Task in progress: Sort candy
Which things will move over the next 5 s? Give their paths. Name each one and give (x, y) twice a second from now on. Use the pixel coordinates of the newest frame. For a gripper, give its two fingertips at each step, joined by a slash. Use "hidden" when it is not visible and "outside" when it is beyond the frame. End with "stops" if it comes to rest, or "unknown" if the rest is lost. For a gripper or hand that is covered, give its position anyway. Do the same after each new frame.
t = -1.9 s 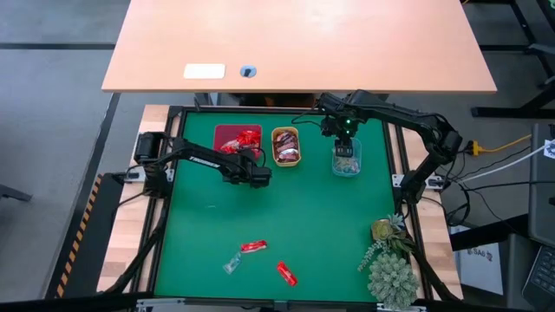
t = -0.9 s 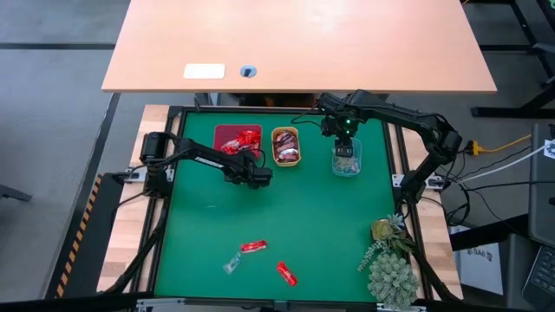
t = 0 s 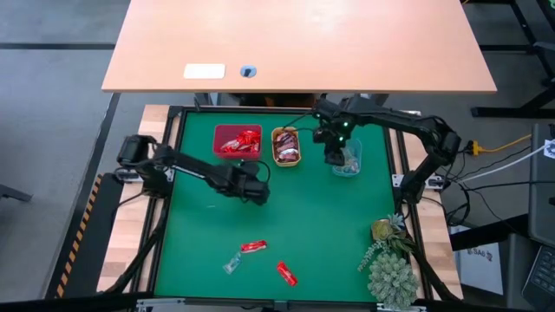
robot's left gripper: (250, 179)/(250, 180) (274, 186)/(274, 186) (283, 194)/(283, 194) (283, 198)/(283, 198) (284, 198)/(284, 198) (284, 197)/(284, 197) (284, 197)/(284, 197) (282, 194)/(284, 200) (282, 194)/(284, 200) (267, 215)/(268, 221) (242, 245)/(244, 250)
robot's right gripper: (326, 163)/(326, 155) (292, 184)/(287, 174) (284, 199)/(277, 189) (288, 198)/(281, 189) (288, 200)/(281, 191) (285, 199)/(280, 193) (284, 196)/(283, 195) (302, 180)/(302, 178) (340, 160)/(340, 158) (343, 154)/(343, 152) (344, 159)/(343, 148)

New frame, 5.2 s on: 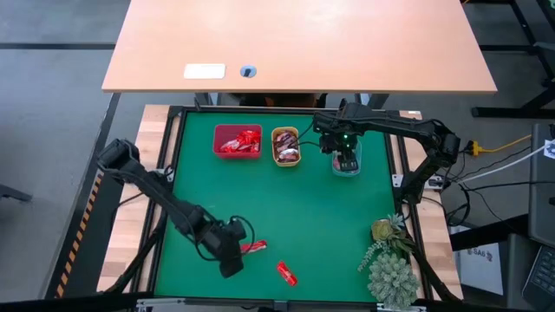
robot's left gripper: (237, 253)/(239, 258) (234, 259)/(237, 264) (236, 258)/(239, 263) (239, 259)/(240, 260) (242, 260)/(242, 260) (260, 237)/(260, 237) (282, 212)/(282, 212) (291, 211)/(291, 211) stops
robot's right gripper: (344, 161)/(342, 149) (341, 161)/(340, 150) (340, 160)/(338, 149) (337, 168)/(335, 157) (321, 173)/(319, 164) (302, 188)/(296, 178) (292, 208)/(285, 196) (295, 214)/(287, 202) (297, 214)/(289, 202) (295, 210)/(292, 205) (294, 208)/(294, 207)

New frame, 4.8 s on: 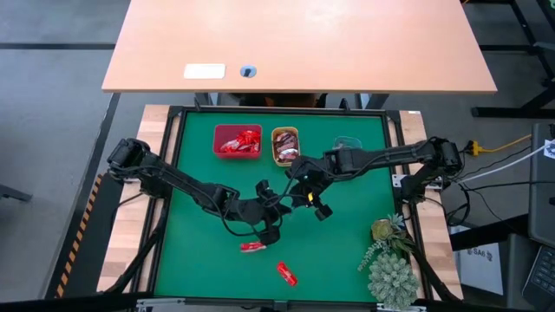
teal candy in clear wrapper: (287, 213) hidden hidden hidden hidden hidden hidden hidden hidden hidden (339, 153)
red wrapped candy bar: (253, 247) (253, 247) (253, 247) (253, 247) (253, 247) (253, 247) (253, 247) hidden hidden (263, 196) (251, 161)
robot's left gripper: (290, 210)/(291, 211) (290, 205)/(292, 213) (290, 205)/(291, 213) (277, 216)/(279, 224) (262, 233)/(263, 242) (260, 235)/(261, 245) (259, 239)/(260, 249) (258, 239)/(259, 248) (261, 238)/(261, 242) (271, 216)/(271, 220) (258, 163)/(258, 167)
robot's right gripper: (294, 209)/(293, 207) (305, 195)/(304, 195) (336, 156)/(336, 155) (345, 147)/(345, 147) (345, 150)/(345, 143) (337, 154)/(336, 145) (335, 153)/(335, 144) (334, 153)/(334, 144) (331, 159)/(330, 151) (326, 182)/(324, 173) (316, 214)/(318, 204)

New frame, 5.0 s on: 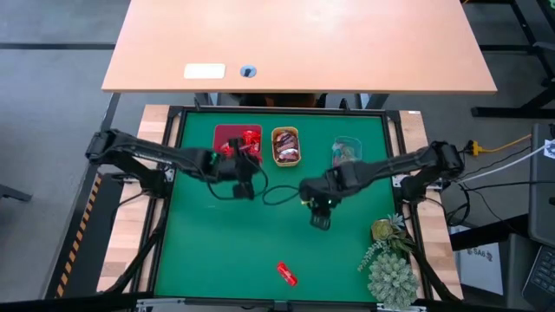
red wrapped candy bar: (251, 161) (245, 140) (239, 139) (235, 139) hidden hidden (231, 137) stops
robot's left gripper: (258, 163)/(258, 167) (244, 128)/(245, 132) (239, 121)/(241, 124) (238, 122)/(240, 125) (235, 120)/(239, 128) (257, 171)/(258, 179) (269, 204)/(267, 214) (268, 210)/(264, 221) (266, 216)/(262, 226) (266, 214)/(263, 225) (268, 208)/(265, 219)
robot's right gripper: (316, 214)/(318, 204) (301, 245)/(303, 234) (302, 252)/(304, 241) (302, 252)/(304, 241) (302, 252)/(304, 242) (306, 250)/(308, 240) (308, 255)/(309, 244) (305, 288)/(305, 276) (297, 293)/(299, 282) (293, 287)/(295, 277) (292, 285)/(294, 275)

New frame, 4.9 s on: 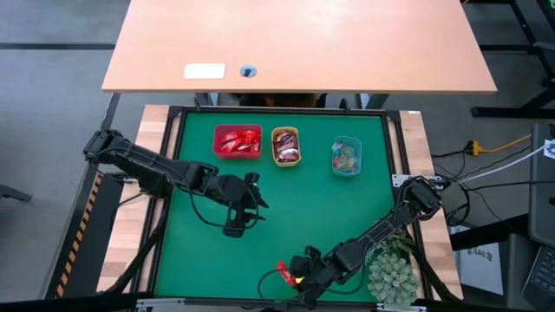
red wrapped candy bar: (286, 273) (286, 273) (285, 272) (285, 270) (281, 251) (274, 221) (264, 217) (257, 218) stops
robot's right gripper: (292, 286)/(295, 276) (294, 285)/(295, 275) (295, 281)/(295, 273) (295, 275)/(295, 274) (295, 263)/(295, 262) (285, 228)/(285, 228) (265, 218)/(265, 218) (262, 218)/(262, 218) stops

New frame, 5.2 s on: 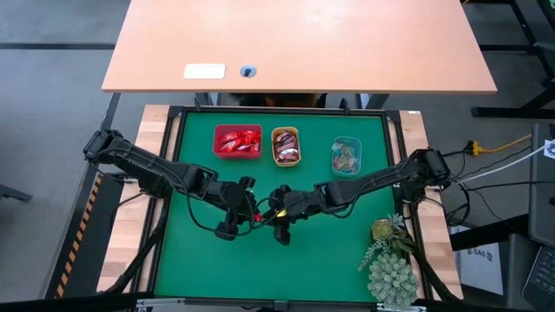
red wrapped candy bar: (258, 218) (259, 230) (258, 232) (259, 233) (263, 230) (269, 227) (292, 194) (275, 145) (256, 136) (245, 137) (246, 137)
robot's left gripper: (259, 213)/(256, 221) (264, 193)/(263, 201) (260, 218)/(257, 224) (255, 229)/(252, 235) (257, 227)/(254, 232) (262, 226)/(261, 230) (288, 202)/(287, 207) (275, 141)/(275, 145) (228, 135)/(230, 139) (228, 138)/(231, 145) (234, 130)/(237, 138)
robot's right gripper: (261, 223)/(262, 219) (273, 204)/(274, 199) (282, 200)/(283, 195) (283, 201)/(284, 196) (283, 201)/(284, 196) (303, 195)/(303, 189) (357, 155)/(359, 149) (354, 176)/(354, 171) (353, 182)/(353, 177) (346, 187)/(345, 182) (343, 192)/(343, 188)

